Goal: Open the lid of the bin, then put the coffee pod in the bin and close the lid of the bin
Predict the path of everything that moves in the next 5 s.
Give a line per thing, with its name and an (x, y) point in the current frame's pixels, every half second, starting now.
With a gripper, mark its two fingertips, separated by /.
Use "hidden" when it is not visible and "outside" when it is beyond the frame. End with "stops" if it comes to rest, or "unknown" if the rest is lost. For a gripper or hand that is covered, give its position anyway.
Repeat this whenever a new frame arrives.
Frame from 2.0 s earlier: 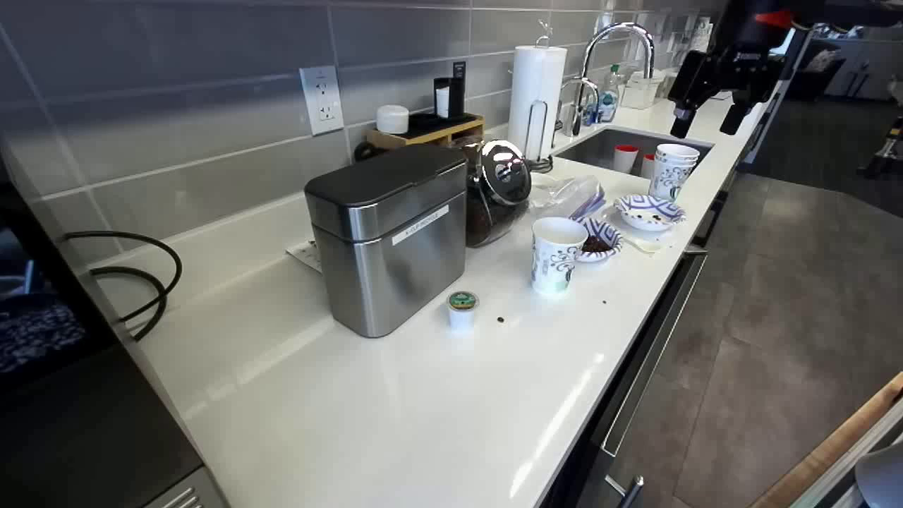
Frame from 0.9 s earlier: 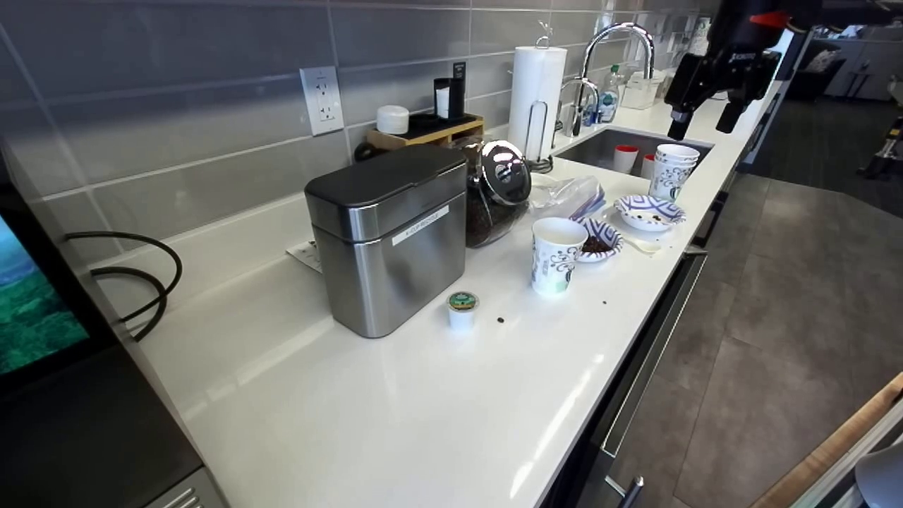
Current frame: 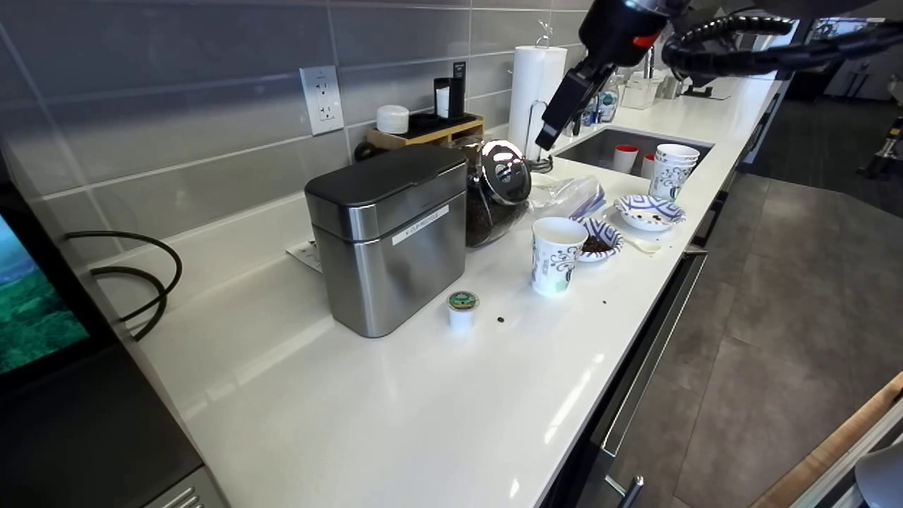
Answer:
gripper: (567, 118)/(543, 145) (541, 135)/(525, 168) (534, 132)/(518, 166) (509, 139)/(498, 179) (492, 147)/(493, 196) (486, 146)/(491, 198) (469, 135)/(472, 188) (458, 139)/(466, 193) (441, 133)/(452, 188) (431, 131)/(445, 187) (424, 130)/(440, 186)

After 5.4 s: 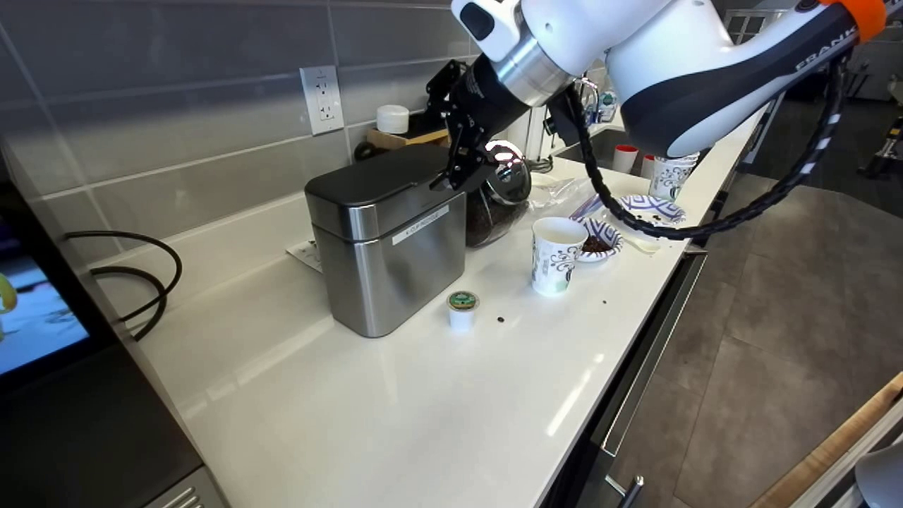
dark bin lid: (385, 174) (385, 174) (384, 171) (380, 160) (373, 145) (359, 134) (343, 127) stops
gripper: (418, 131)/(433, 187) (410, 130)/(425, 186) (408, 126)/(422, 183) (403, 108)/(413, 165) (395, 72)/(394, 127) (375, 60)/(367, 111) (360, 57)/(346, 105) (354, 61)/(334, 106) (374, 63)/(346, 102) (409, 71)/(372, 100) (447, 110)/(411, 134)

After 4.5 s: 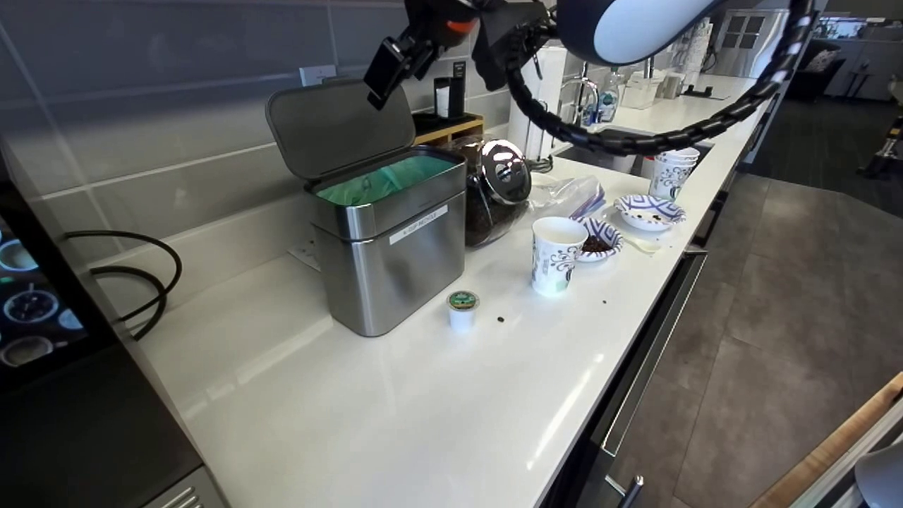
gripper: (412, 74)/(375, 103) (451, 110)/(415, 133) (511, 128)/(481, 147) (526, 181)/(503, 208) (503, 214)/(482, 246) (491, 245)/(474, 280) (495, 257)/(478, 292) (493, 277)/(475, 311) (479, 285)/(460, 319) (467, 295)/(450, 325) (461, 304)/(451, 320)

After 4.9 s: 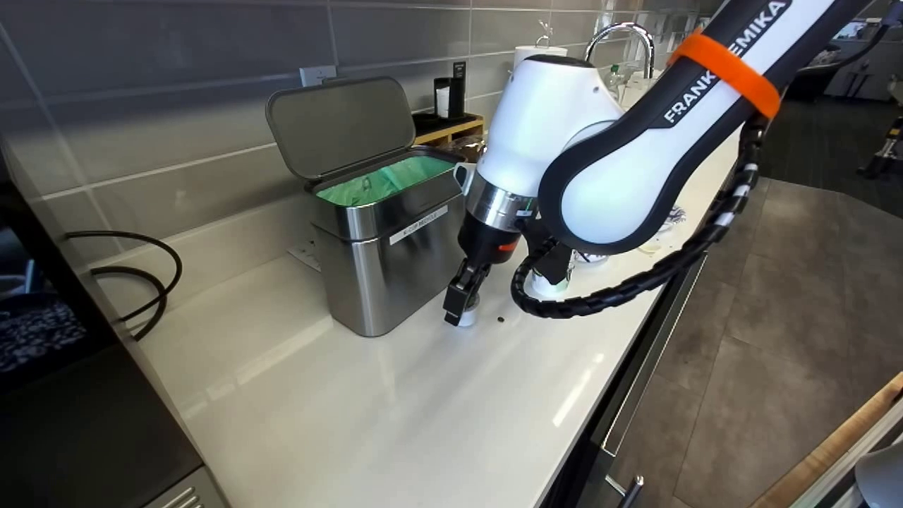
white coffee pod with green top: (464, 308) (460, 292) (453, 270) (461, 214) (464, 163) (453, 133) (430, 134) (411, 135) hidden hidden hidden
gripper: (461, 304)/(451, 321) (453, 299)/(444, 312) (440, 292)/(437, 294) (445, 246)/(445, 246) (444, 184)/(444, 184) (433, 146)/(433, 147) (410, 145)/(410, 145) (394, 149)/(387, 154) (392, 137)/(367, 154) (393, 146)/(358, 163) (415, 110)/(379, 122)

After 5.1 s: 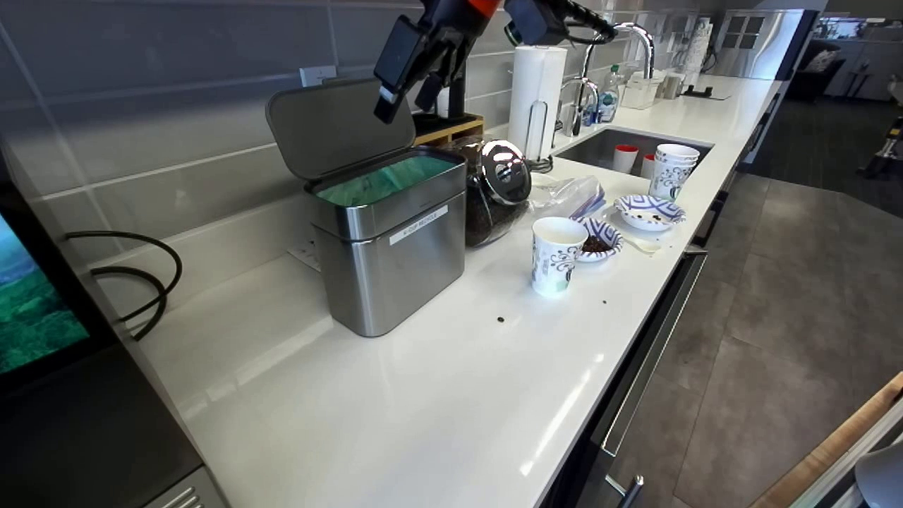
gripper: (420, 106)/(384, 118) (461, 90)/(429, 100) (462, 89)/(431, 99) (467, 81)/(442, 82) (487, 85)/(475, 81) (468, 83)/(466, 81) (447, 88)/(455, 85) (414, 92)/(422, 90) (392, 92)/(400, 91) (389, 90)/(401, 81) (398, 100)/(411, 85)

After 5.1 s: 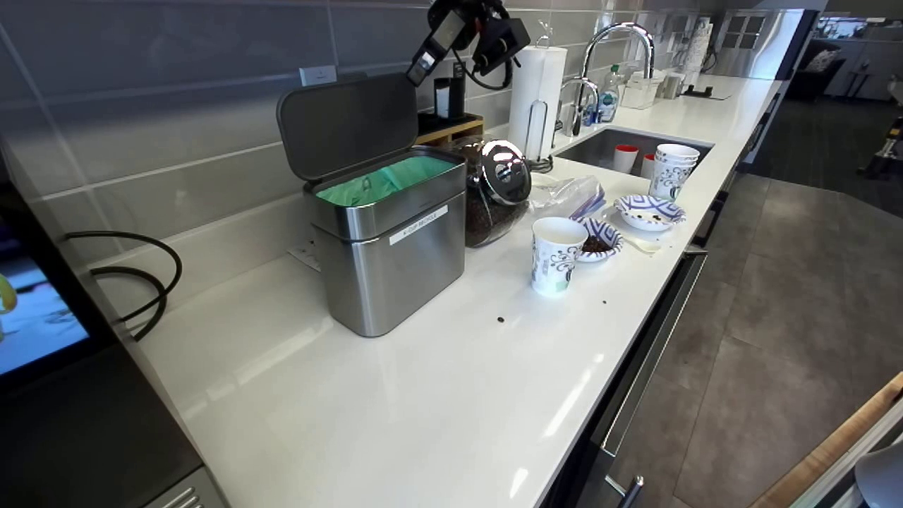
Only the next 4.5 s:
dark bin lid: (347, 126) (352, 126) (385, 174) stops
gripper: (399, 101)/(413, 86) (405, 106)/(414, 86) (407, 109)/(417, 86) (416, 118)/(427, 92) (412, 117)/(420, 97) (425, 123)/(423, 115) (462, 116)/(446, 116) (523, 123)/(494, 129) (553, 92)/(517, 101) (555, 68)/(519, 77)

